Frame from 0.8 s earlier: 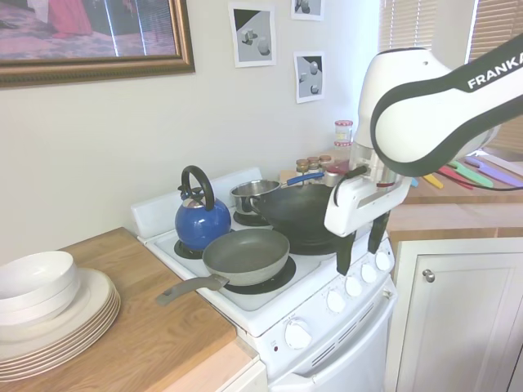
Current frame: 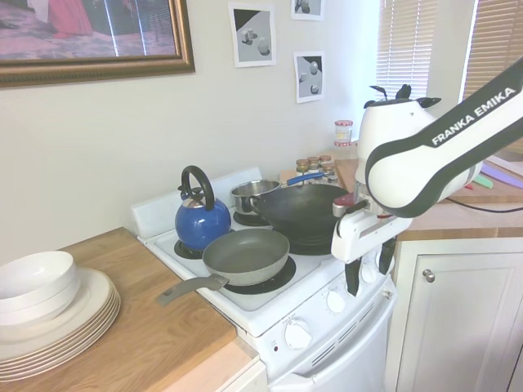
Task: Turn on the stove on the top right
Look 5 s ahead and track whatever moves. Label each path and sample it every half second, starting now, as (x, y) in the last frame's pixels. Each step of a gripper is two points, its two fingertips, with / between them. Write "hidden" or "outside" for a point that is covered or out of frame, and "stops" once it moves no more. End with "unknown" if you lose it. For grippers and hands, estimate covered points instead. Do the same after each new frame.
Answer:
gripper: (381, 273)/(356, 289) (388, 275)/(363, 290) (390, 272)/(370, 285) (388, 272)/(377, 279) (383, 270)/(382, 270) (382, 266)/(382, 266) (381, 268)/(381, 268) (378, 268)/(378, 268) (376, 266)/(376, 266) (373, 267)/(373, 267) (370, 268)/(370, 268)

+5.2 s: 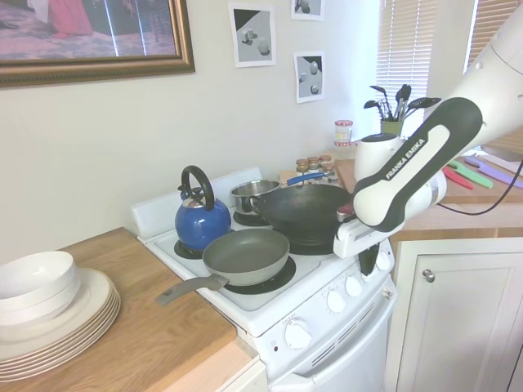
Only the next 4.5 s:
gripper: (366, 273)/(366, 273) (368, 280)/(368, 280) (371, 284)/(371, 284) (371, 288)/(371, 288) (372, 288)/(372, 288) (368, 287)/(368, 287) (373, 281)/(373, 281) (382, 269)/(380, 270) (386, 265)/(374, 273) (391, 260)/(366, 275)

